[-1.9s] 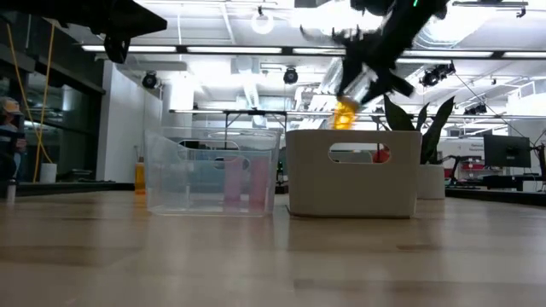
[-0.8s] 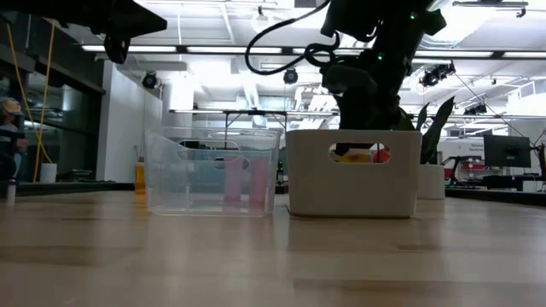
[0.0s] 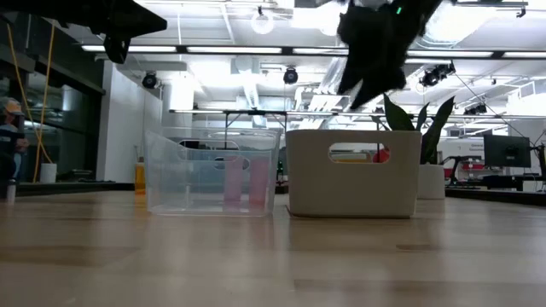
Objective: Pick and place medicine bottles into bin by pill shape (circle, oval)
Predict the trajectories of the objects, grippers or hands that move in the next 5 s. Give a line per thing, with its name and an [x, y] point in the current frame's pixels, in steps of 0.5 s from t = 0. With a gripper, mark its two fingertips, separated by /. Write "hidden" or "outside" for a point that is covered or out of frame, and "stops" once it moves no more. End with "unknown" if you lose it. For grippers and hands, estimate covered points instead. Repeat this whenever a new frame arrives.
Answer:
amber pill bottle: [142, 176] [142, 176] [142, 176] [142, 176] [142, 176] [142, 176] [142, 176] [142, 176] [142, 176] [162, 141] [221, 129]
robot's left gripper: [166, 24]/[166, 24] [166, 24]/[166, 24] [166, 24]/[166, 24] [167, 27]/[167, 26] [163, 82]/[173, 76] [139, 142]/[159, 142] [135, 156]/[161, 154] [134, 170]/[161, 168] [137, 170]/[157, 169] [158, 141]/[171, 135] [195, 64]/[202, 48]
robot's right gripper: [339, 97]/[351, 111] [327, 29]/[331, 59] [326, 10]/[326, 33] [327, 19]/[327, 21] [327, 20]/[327, 20] [327, 20]/[327, 20] [328, 24]/[328, 24] [328, 24]/[328, 24] [328, 24]/[328, 24] [326, 17]/[326, 17] [323, 6]/[323, 6]

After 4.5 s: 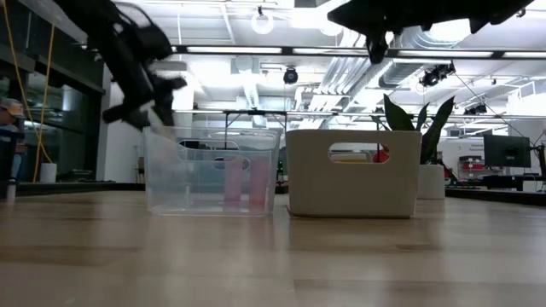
amber pill bottle: [162, 141] [221, 129] [280, 118] [316, 111] hidden hidden hidden hidden hidden hidden hidden
robot's left gripper: [158, 141]/[171, 135] [195, 64]/[202, 48] [274, 70]/[279, 54] [302, 125]/[306, 118] [302, 146]/[305, 140] [304, 149]/[307, 144] [305, 149]/[309, 142] [290, 52]/[293, 34] outside outside outside
robot's right gripper: [326, 17]/[326, 17] [323, 6]/[323, 6] outside outside outside outside outside outside outside outside outside

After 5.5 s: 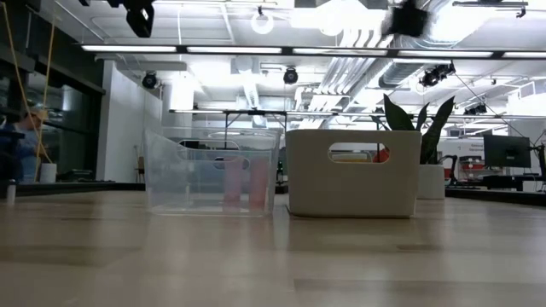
amber pill bottle: hidden hidden hidden hidden hidden hidden [444, 22] [384, 65] [375, 123] [369, 160] [365, 165]
robot's right gripper: outside/[376, 35] outside outside outside outside outside outside/[457, 30] [390, 42]/[393, 62] [373, 114]/[374, 126] [360, 142]/[367, 149] [362, 157]/[374, 161]

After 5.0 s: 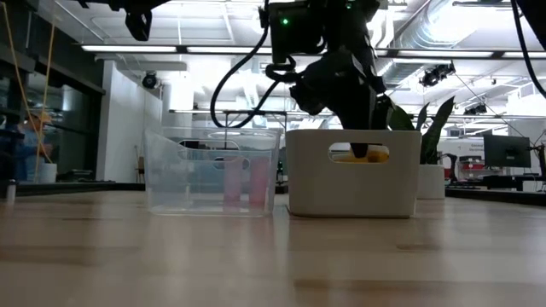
robot's left gripper: outside outside outside outside outside outside [179, 16]/outside [168, 1]/outside outside outside outside
robot's right gripper: [362, 157]/[374, 161] [360, 156]/[374, 162] [376, 99]/[377, 112] [366, 45]/[367, 76] outside/[344, 25] [345, 1]/[345, 3] [342, 6]/[342, 6] stops

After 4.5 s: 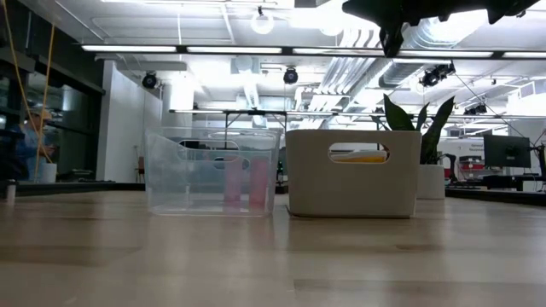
amber pill bottle: hidden hidden hidden hidden hidden [305, 101] hidden hidden [319, 169] stops
robot's left gripper: outside outside outside [8, 28]/outside [233, 53]/[218, 44] [314, 95]/[307, 88] [314, 151]/[308, 150] [314, 156]/[310, 155] [314, 156]/[309, 155] [315, 155]/[309, 154] [301, 108]/[296, 99]
robot's right gripper: [342, 7]/[342, 7] [342, 9]/[342, 9] [342, 9]/[342, 9] [342, 9]/[342, 9] outside outside outside outside outside outside outside

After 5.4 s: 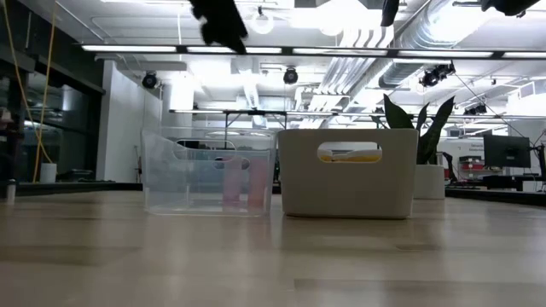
robot's left gripper: [250, 60]/[250, 47] outside outside outside outside [15, 39]/outside outside outside outside outside outside

